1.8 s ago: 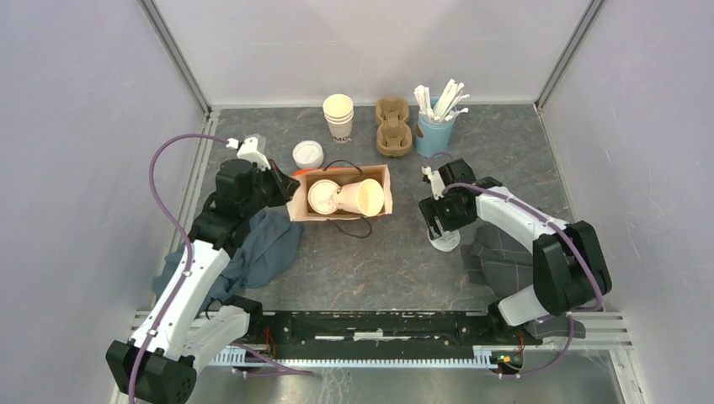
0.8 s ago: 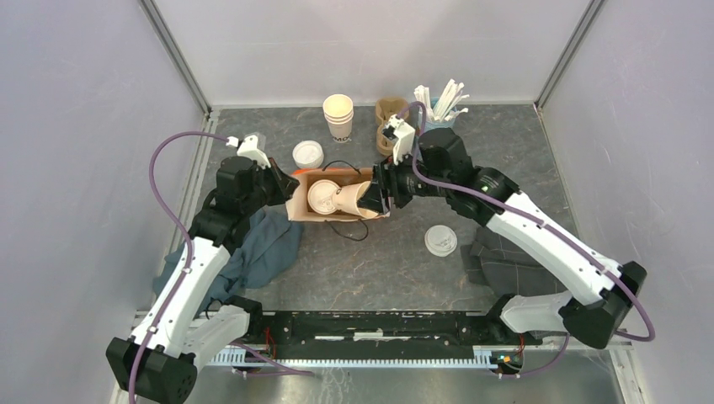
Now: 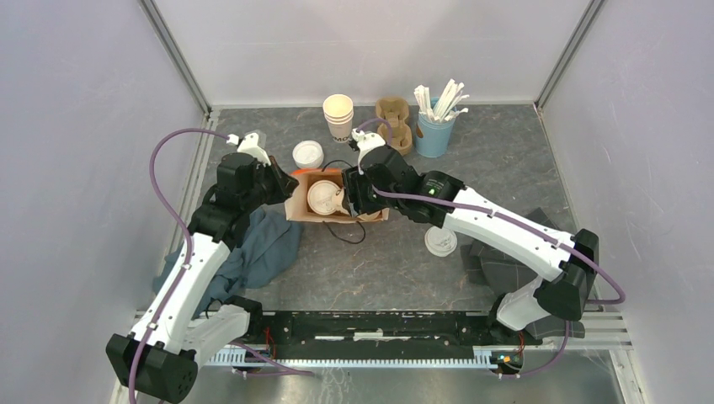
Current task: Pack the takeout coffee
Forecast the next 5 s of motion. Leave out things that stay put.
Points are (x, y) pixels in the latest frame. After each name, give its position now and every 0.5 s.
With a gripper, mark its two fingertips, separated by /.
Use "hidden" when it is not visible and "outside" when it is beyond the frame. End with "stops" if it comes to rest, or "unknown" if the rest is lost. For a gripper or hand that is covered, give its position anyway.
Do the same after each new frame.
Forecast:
orange paper bag: (338, 196) (338, 194) (336, 194) (337, 189) (339, 187) (342, 196) (345, 195) (348, 193) (353, 196) (357, 201) (354, 203)
white paper cup: (359, 201) (358, 199) (353, 188) (349, 181) (346, 180) (344, 193) (343, 192) (344, 186) (346, 185) (347, 187) (325, 155)
lidded coffee cup: (324, 198) (324, 196) (327, 198) (330, 189) (331, 187) (329, 200) (332, 195) (334, 190) (339, 192) (346, 197) (341, 198)
robot's left gripper: (297, 182)/(297, 182) (297, 181)/(297, 181) (295, 179)/(295, 179) (301, 165)/(301, 165) (304, 168)/(304, 168) (303, 179)/(304, 179) (296, 182)/(313, 174) (301, 180)/(309, 176) (308, 181)/(311, 179) (308, 182)/(312, 180) (301, 181)/(304, 180)
robot's right gripper: (345, 203)/(361, 196) (344, 199)/(349, 197) (346, 186)/(346, 186) (360, 164)/(360, 164) (341, 184)/(341, 184) (340, 199)/(340, 199) (338, 198)/(339, 196) (333, 197)/(350, 186) (344, 185)/(355, 181) (339, 171)/(339, 171) (318, 143)/(318, 143)

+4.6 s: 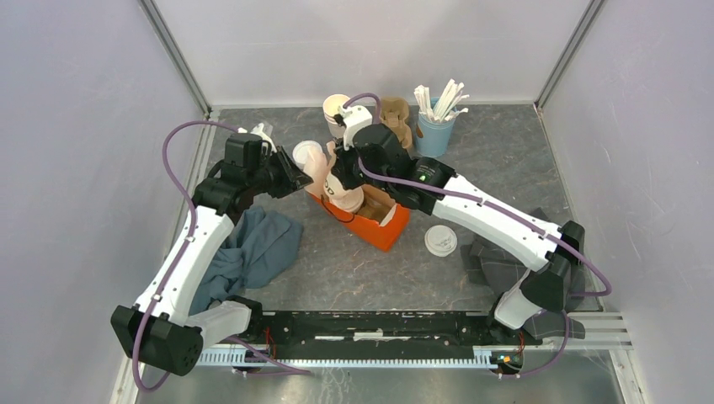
orange paper bag: (357, 201) (352, 203) (337, 194) (331, 193) stops
white paper cup: (345, 183) (326, 146) (430, 134) (418, 213) hidden (413, 237) (411, 237) (405, 239) stops
lidded coffee cup: (347, 196) (338, 198) (323, 193) stops
robot's left gripper: (308, 182)/(311, 180) (298, 180)/(301, 178) (283, 175)/(286, 173) (270, 169)/(292, 157) (285, 157)/(305, 148) (285, 156)/(306, 147) (282, 156)/(303, 148) (284, 158)/(305, 150) (284, 158)/(305, 150) (287, 159)/(307, 151) (290, 161)/(310, 154)
robot's right gripper: (334, 168)/(334, 168) (322, 132)/(322, 132) (427, 130)/(427, 130) (407, 222)/(407, 222) (396, 243)/(398, 240) (417, 202)/(447, 184) (435, 239)/(463, 230) (427, 245)/(452, 234) (431, 243)/(454, 233) (433, 243)/(453, 232) (428, 228)/(447, 217)

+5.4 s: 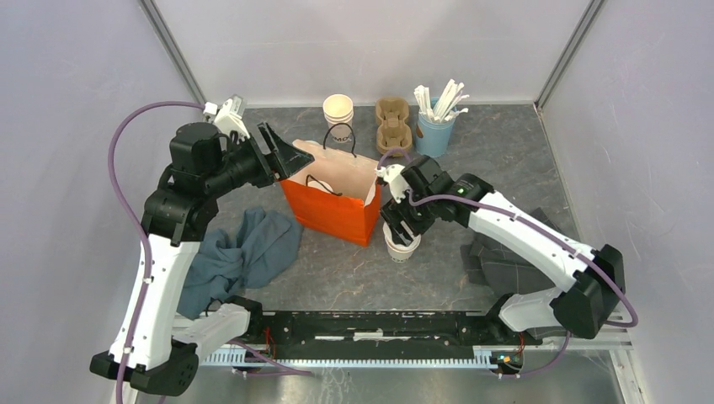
white paper cup: (402, 240) (402, 241) (400, 241) (400, 241) (399, 241) (398, 241) (396, 242) (391, 245) (381, 252) stops
white plastic lid: (402, 233) (403, 235) (402, 235) (400, 236) (399, 237) (398, 237) (396, 238) (392, 242) (383, 250) stops
robot's left gripper: (292, 164)/(312, 156) (291, 164)/(311, 157) (292, 163)/(312, 156) (294, 163)/(313, 155) (294, 163)/(313, 155) (286, 176)/(306, 168) (284, 232)/(302, 222) (313, 255)/(322, 243) (342, 266)/(352, 256) (354, 256)/(369, 247) (353, 253)/(367, 244)
robot's right gripper: (395, 240)/(411, 223) (396, 242)/(414, 225) (395, 243)/(412, 225) (394, 244)/(412, 226) (389, 244)/(408, 225) (386, 241)/(407, 223) (399, 231)/(419, 222) (389, 242)/(404, 238) (381, 251)/(396, 247) (378, 254)/(394, 250) (376, 239)/(393, 235)

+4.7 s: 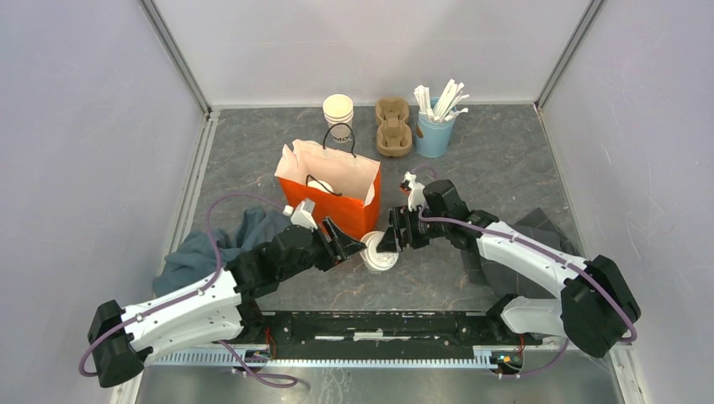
robot's right gripper: (378, 249)/(395, 244) (377, 240)/(393, 237) (377, 234)/(398, 224) (385, 254)/(404, 235) (379, 267)/(396, 242) (377, 263)/(392, 241) (373, 257)/(387, 239) (368, 247)/(380, 235) (367, 246)/(379, 235) (377, 246)/(396, 232) (375, 241)/(389, 234)

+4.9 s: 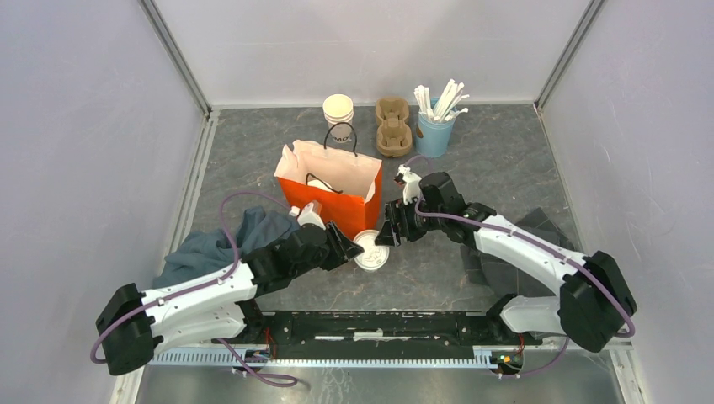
robot's right gripper: (376, 241)/(392, 234) (372, 238)/(381, 233) (375, 234)/(379, 233) (373, 236)/(380, 234) (371, 233)/(380, 233) (371, 233)/(377, 233) (369, 238)/(375, 237) (373, 251)/(379, 249) stops

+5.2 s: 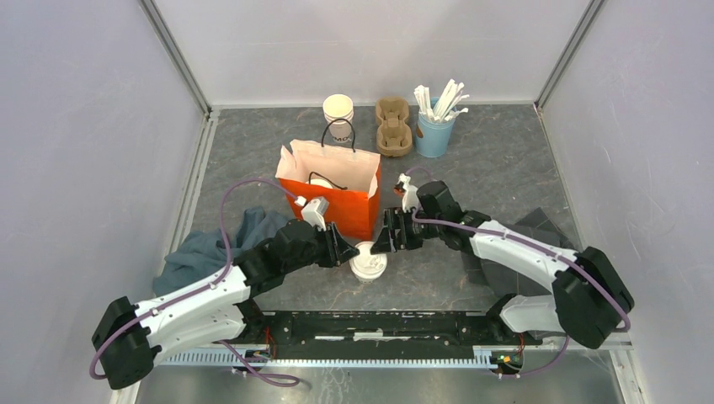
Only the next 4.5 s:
robot's left gripper: (352, 250)/(358, 250) (352, 253)/(358, 252) (351, 253)/(360, 252) (351, 256)/(362, 255) (351, 258)/(362, 257) (352, 259)/(360, 258) (352, 259)/(358, 259) (350, 261)/(355, 260) (346, 266)/(356, 262) (341, 269)/(354, 265)
robot's right gripper: (372, 251)/(388, 248) (378, 258)/(394, 256) (380, 259)/(389, 258) (377, 249)/(383, 249) (377, 251)/(383, 250) (375, 252)/(390, 250) (378, 265)/(387, 265) stops

